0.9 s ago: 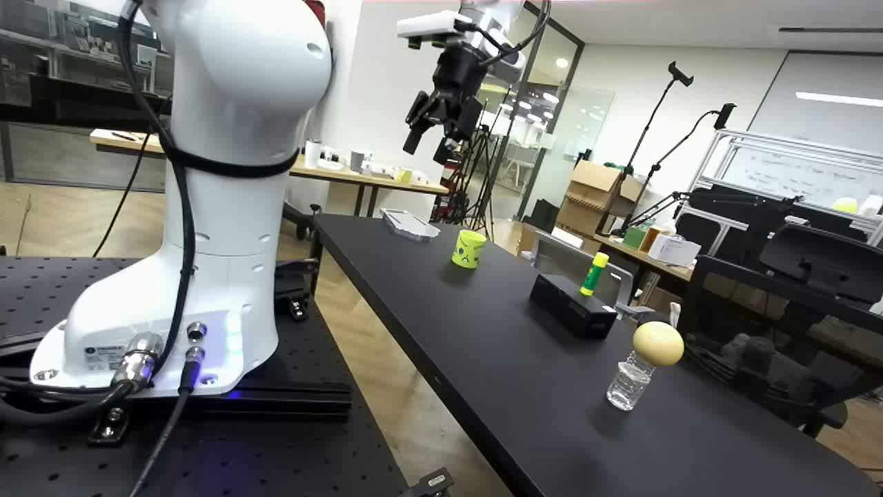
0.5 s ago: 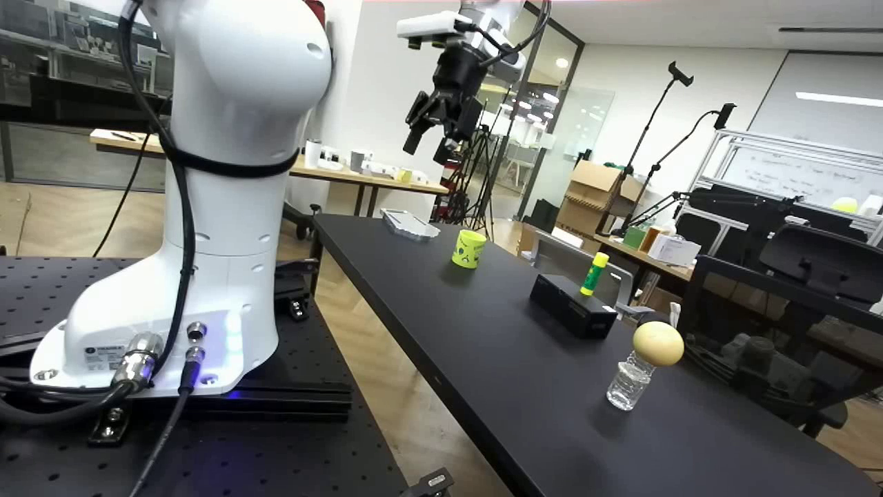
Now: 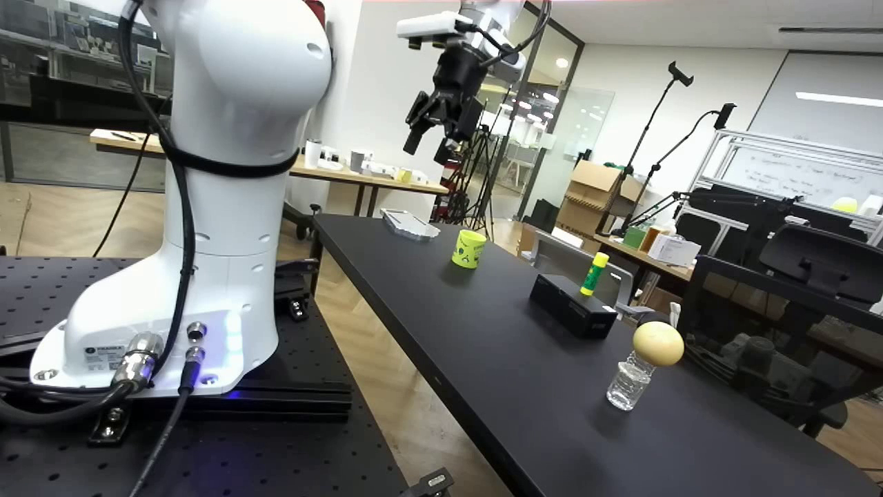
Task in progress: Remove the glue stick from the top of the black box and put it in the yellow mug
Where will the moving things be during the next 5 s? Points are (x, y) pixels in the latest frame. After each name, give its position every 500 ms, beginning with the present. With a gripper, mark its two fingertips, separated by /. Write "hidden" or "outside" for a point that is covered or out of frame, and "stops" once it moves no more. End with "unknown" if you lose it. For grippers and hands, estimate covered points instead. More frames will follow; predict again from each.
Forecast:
gripper: (440, 163)/(411, 154) (475, 199)/(441, 184) (547, 237)/(510, 222) (592, 243)/(557, 230) (601, 243)/(567, 230) (601, 246)/(567, 233) (602, 262)/(571, 249) (612, 258)/(580, 246) (619, 265)/(587, 252) (614, 272)/(584, 259) (601, 273)/(587, 266)

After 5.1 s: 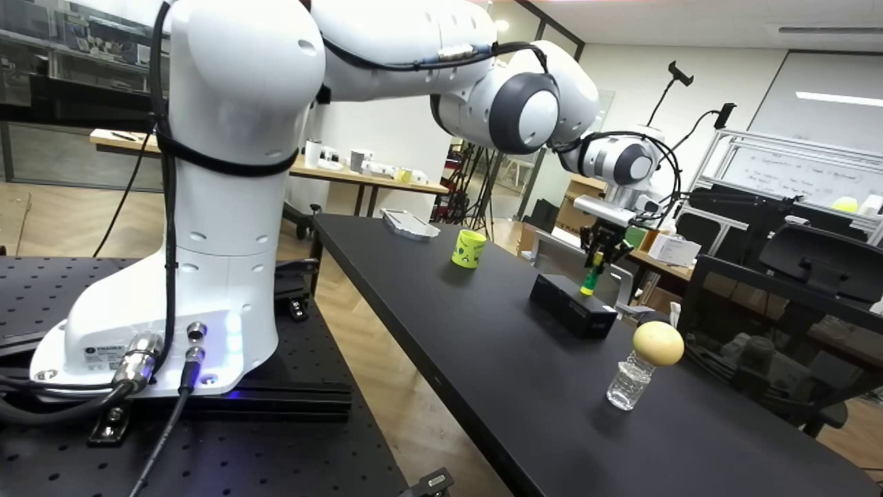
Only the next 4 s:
green and yellow glue stick: (593, 275) (591, 267) (581, 240) (543, 221) (506, 210) (490, 211) (481, 215) (477, 228) (470, 244)
gripper: (599, 273)/(587, 267) (596, 267)/(586, 262) (587, 239)/(577, 235) (546, 220)/(536, 217) (511, 209)/(502, 206) (494, 211)/(485, 207) (487, 215)/(478, 211) (485, 226)/(477, 222) (490, 233)/(473, 225)

